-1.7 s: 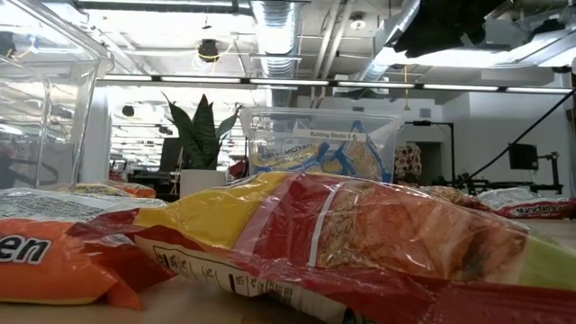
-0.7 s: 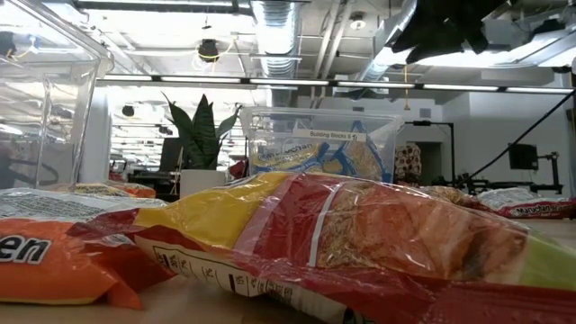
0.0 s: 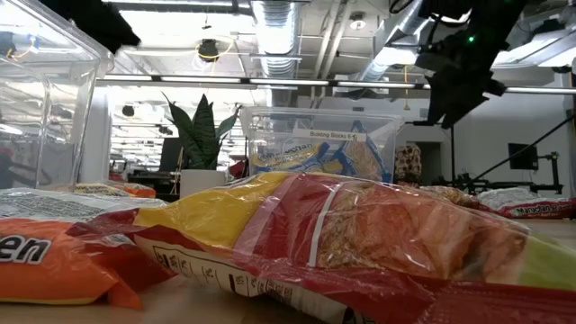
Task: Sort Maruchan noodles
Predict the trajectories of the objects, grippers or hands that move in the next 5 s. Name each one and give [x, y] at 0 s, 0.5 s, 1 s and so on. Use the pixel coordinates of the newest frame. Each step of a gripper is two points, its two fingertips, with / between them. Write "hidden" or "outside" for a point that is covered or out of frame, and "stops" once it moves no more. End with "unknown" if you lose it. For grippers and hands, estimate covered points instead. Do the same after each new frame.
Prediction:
red ramen packet: [441, 200] [441, 200] [439, 199] [435, 194] [436, 194] [439, 200] [439, 200] [438, 200] [433, 185] [441, 161] [398, 68]
robot's left gripper: [142, 40]/[132, 30] [175, 62]/[169, 53] [179, 66]/[176, 57] [179, 66]/[176, 57] [179, 66]/[175, 57] [179, 66]/[175, 57] [178, 67]/[175, 59] [179, 68]/[176, 60] stops
robot's right gripper: [428, 125]/[443, 128] [451, 177]/[456, 172] [447, 196]/[444, 185] [442, 197]/[440, 190] [459, 191]/[459, 191] [459, 129]/[459, 129] [452, 171]/[456, 170] [436, 192]/[434, 183] [445, 214]/[442, 207] [447, 161]/[447, 161] [401, 52]/[401, 52]

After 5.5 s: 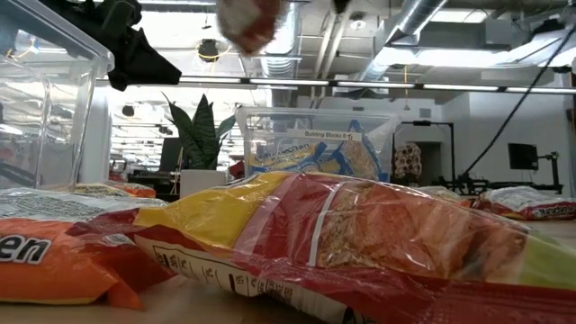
red ramen packet: [249, 14] hidden hidden [2, 162] stops
red ramen packet: [347, 250] [347, 250] [347, 250] [347, 250] [347, 250] [347, 250] [347, 250] [354, 246] [340, 217] [321, 182] [232, 22]
robot's left gripper: [179, 78]/[181, 73] [179, 78]/[181, 74] [179, 78]/[181, 74] [179, 78]/[181, 74] [178, 80]/[180, 76] [179, 80]/[179, 74] [180, 84]/[179, 78] [180, 83]/[180, 78] [183, 73]/[183, 67] [171, 40]/[169, 30] [169, 33]/[165, 22]
robot's right gripper: outside outside outside outside [193, 4]/[193, 31] [336, 116]/[325, 136] [319, 156]/[291, 170] [345, 201]/[310, 208] [340, 207]/[339, 207] [319, 114]/[319, 114] outside

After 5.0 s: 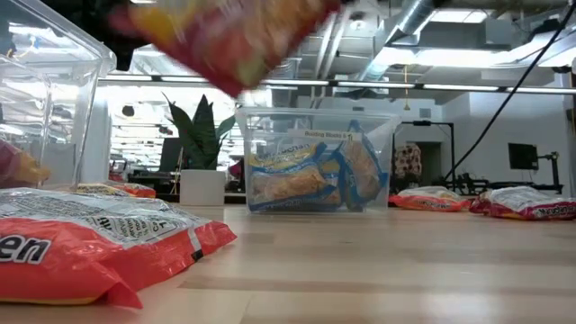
red ramen packet: [232, 22] hidden hidden [14, 70] [18, 72] stops
red ramen packet: [527, 203] [527, 203] [527, 203] [527, 203] [527, 203] [527, 203] [527, 203] [527, 203] [528, 204] [443, 150] [326, 77]
robot's left gripper: [169, 33]/[165, 23] [169, 34]/[167, 25] [169, 35]/[167, 25] [169, 35]/[167, 25] [169, 41]/[166, 32] [168, 45]/[166, 35] stops
robot's right gripper: outside outside outside outside [278, 67]/[274, 76] [417, 114]/[419, 115] [487, 149]/[493, 147] [490, 184]/[506, 176] [502, 203]/[520, 193] [507, 195]/[507, 195] [425, 85]/[425, 85]

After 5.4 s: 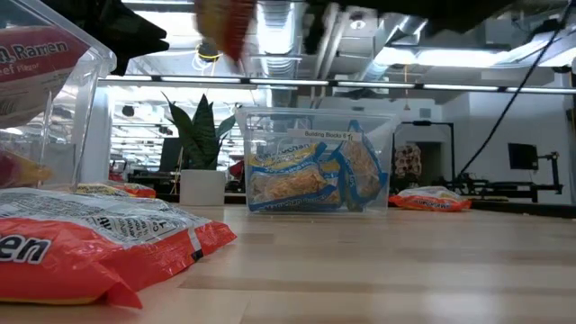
red ramen packet: [18, 74] [20, 92] [22, 110] [23, 117] stops
robot's left gripper: [169, 45]/[167, 36] [169, 46]/[168, 38] [169, 47]/[168, 38] [168, 52]/[167, 44] [167, 57]/[165, 48] [169, 78]/[168, 69] [135, 124]/[137, 123] [89, 157]/[91, 160] [79, 185]/[83, 189] [84, 184]/[89, 189] [80, 196]/[84, 202]
robot's right gripper: outside outside outside outside [283, 70]/[279, 83] [356, 64]/[362, 71] [350, 74]/[358, 77] [354, 82]/[362, 84] stops

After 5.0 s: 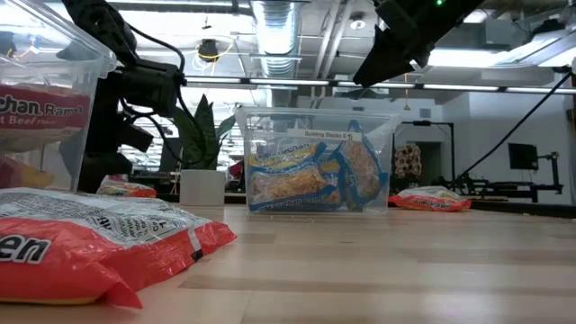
orange ramen packet: [92, 194] [114, 159] [137, 124] [166, 77] [195, 30] [253, 8] [331, 4] [430, 2] [545, 2] [566, 14] [571, 33]
robot's left gripper: [80, 196]/[84, 202] [109, 175]/[109, 175] [139, 110]/[139, 110] [172, 46]/[172, 46] outside outside outside outside outside outside outside
robot's right gripper: [354, 83]/[362, 85] [354, 83]/[363, 86] [354, 83]/[362, 86] [365, 67]/[370, 71] [391, 20]/[393, 32] outside/[395, 3] outside outside outside outside outside

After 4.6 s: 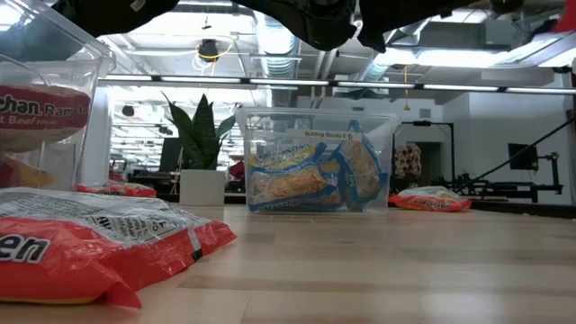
orange ramen packet: [567, 16] [572, 38] hidden hidden hidden hidden hidden hidden hidden hidden hidden
robot's left gripper: outside outside outside [501, 23]/[505, 6] [377, 33]/[371, 17] [235, 14]/[229, 1] [197, 8]/outside [197, 12]/outside stops
robot's right gripper: outside outside outside outside outside/[425, 9] [414, 74]/[429, 80] [431, 154]/[447, 152] [428, 172]/[443, 168] [429, 162]/[444, 159] [437, 183]/[456, 183] [439, 202]/[455, 201]

